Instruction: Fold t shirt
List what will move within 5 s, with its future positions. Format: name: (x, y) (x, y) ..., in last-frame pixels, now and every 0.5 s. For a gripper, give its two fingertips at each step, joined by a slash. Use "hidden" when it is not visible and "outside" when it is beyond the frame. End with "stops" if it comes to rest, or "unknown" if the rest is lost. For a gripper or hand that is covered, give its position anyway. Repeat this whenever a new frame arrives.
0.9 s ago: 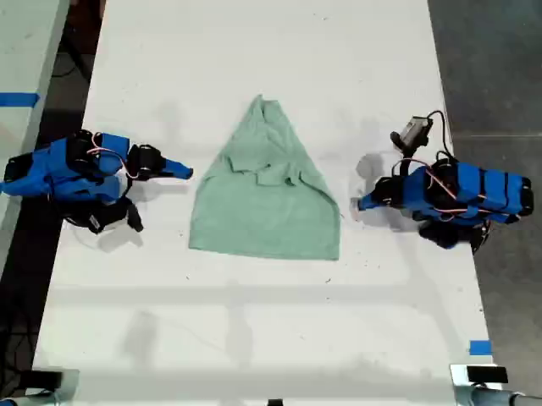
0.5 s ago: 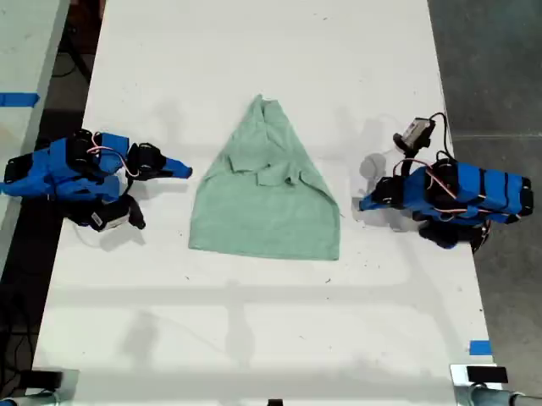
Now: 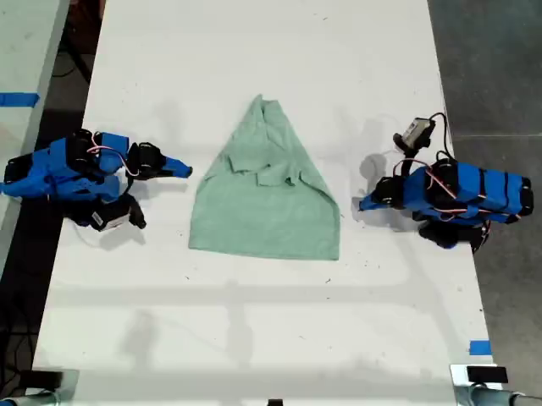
light green t-shirt: (264, 195) (264, 195) (264, 195) (271, 196) stops
robot's right gripper: (362, 205)/(362, 205) (363, 203)/(363, 203) (365, 203)/(370, 206) (349, 222)/(362, 224) (359, 216)/(360, 216) (316, 206)/(316, 206) (276, 214)/(288, 213) (340, 196)/(341, 196) (357, 211)/(357, 211) stops

